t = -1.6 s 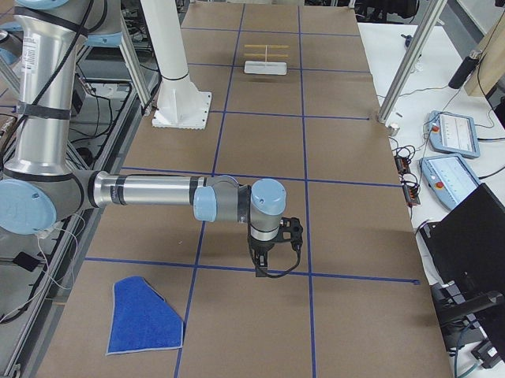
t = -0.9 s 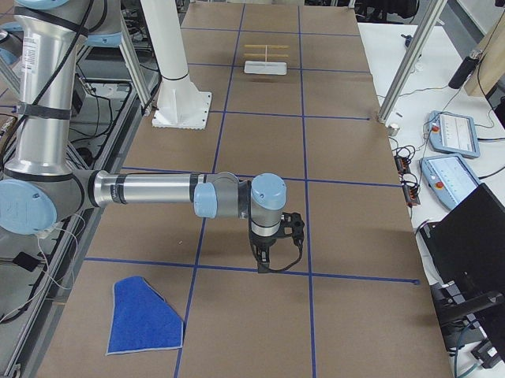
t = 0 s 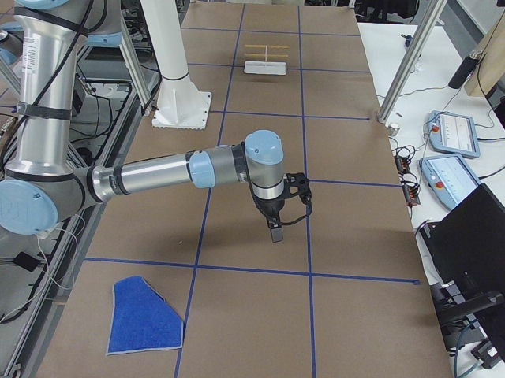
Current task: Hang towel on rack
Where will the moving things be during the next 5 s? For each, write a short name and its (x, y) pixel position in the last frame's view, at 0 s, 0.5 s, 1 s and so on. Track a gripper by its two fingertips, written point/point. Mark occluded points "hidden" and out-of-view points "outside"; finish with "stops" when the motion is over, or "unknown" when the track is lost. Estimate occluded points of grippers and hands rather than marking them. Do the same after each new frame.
robot's right gripper: (270, 215)/(277, 240) (237, 225)/(240, 250) (204, 259)/(207, 286) (183, 299)/(186, 327) (174, 301)/(174, 329) (173, 304)/(173, 330) (175, 303)/(176, 329) (174, 304)/(175, 329) (175, 304)/(176, 328) (177, 304)/(178, 328) (175, 311)/(175, 328)

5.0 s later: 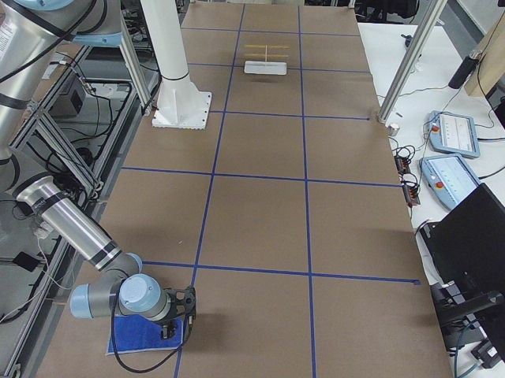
blue towel: (143, 319) (153, 319) (163, 319) (182, 313) (247, 271) (283, 227) (284, 178) (285, 129) (284, 95) (281, 89) (277, 84)
robot's left gripper: outside outside outside outside outside outside outside (306, 16)/(303, 18) (298, 37)/(304, 33) (292, 51)/(301, 46) (288, 60)/(294, 56)
robot's right gripper: (175, 310)/(175, 328) (173, 315)/(173, 328) (181, 319)/(181, 320) (206, 302)/(206, 303) (267, 269)/(267, 269) (307, 184)/(308, 184) (304, 120)/(304, 120) (292, 84)/(292, 85) (291, 77)/(291, 77) (287, 70)/(287, 70) (282, 63)/(282, 63)

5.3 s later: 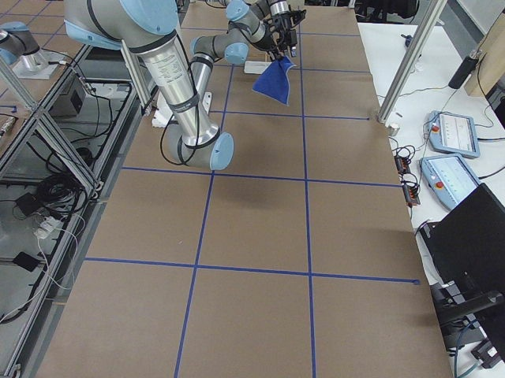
blue towel: (275, 81) (273, 79) (271, 78) (269, 78) (268, 77) (266, 78) (262, 80) stops
robot's left gripper: (287, 62)/(292, 59) (282, 65)/(289, 62) (280, 67)/(286, 65) (278, 70)/(283, 68) (277, 72)/(281, 71) (276, 72)/(280, 71) (281, 67)/(287, 65) (286, 61)/(292, 57) (280, 61)/(286, 57) (279, 63)/(283, 60) (272, 64)/(275, 62)
robot's right gripper: (281, 60)/(281, 60) (279, 58)/(279, 58) (276, 58)/(276, 58) (275, 55)/(275, 55) (275, 54)/(275, 54) (273, 55)/(273, 55) (270, 58)/(270, 58) (264, 61)/(264, 61) stops

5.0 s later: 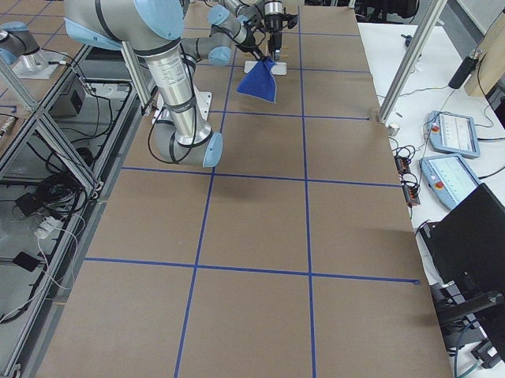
blue towel: (260, 81) (260, 81) (264, 81) (268, 81) (273, 81) (274, 77) (275, 72) (276, 64) (277, 54) (278, 46) (278, 49)
robot's left gripper: (273, 64)/(276, 62) (271, 64)/(273, 62) (272, 64)/(272, 64) (272, 64)/(272, 64) (277, 60)/(277, 60) (284, 55)/(284, 55) (284, 51)/(284, 51) (280, 41)/(280, 41) (283, 32)/(283, 32) (285, 29)/(284, 30) (289, 23)/(285, 26)
robot's right gripper: (264, 60)/(265, 60) (264, 60)/(264, 60) (264, 60)/(264, 60) (264, 57)/(265, 59) (263, 55)/(269, 66) (282, 82)/(288, 97) (301, 124)/(307, 139) (301, 169)/(312, 186) (300, 198)/(312, 218) (299, 202)/(311, 223) (294, 211)/(304, 233)

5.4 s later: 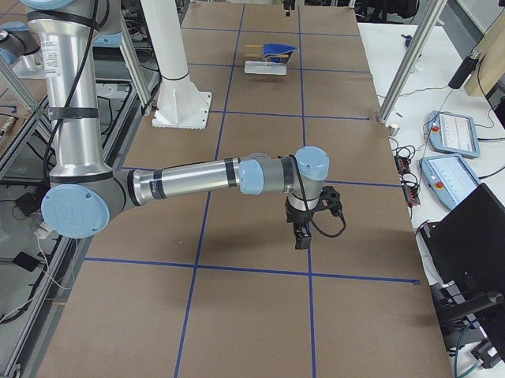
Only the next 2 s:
robot's left gripper: (291, 13)/(287, 19) outside outside stops
robot's right gripper: (290, 223)/(298, 247) (276, 242)/(283, 269) (272, 249)/(279, 276) (274, 248)/(283, 275) (275, 247)/(283, 274)

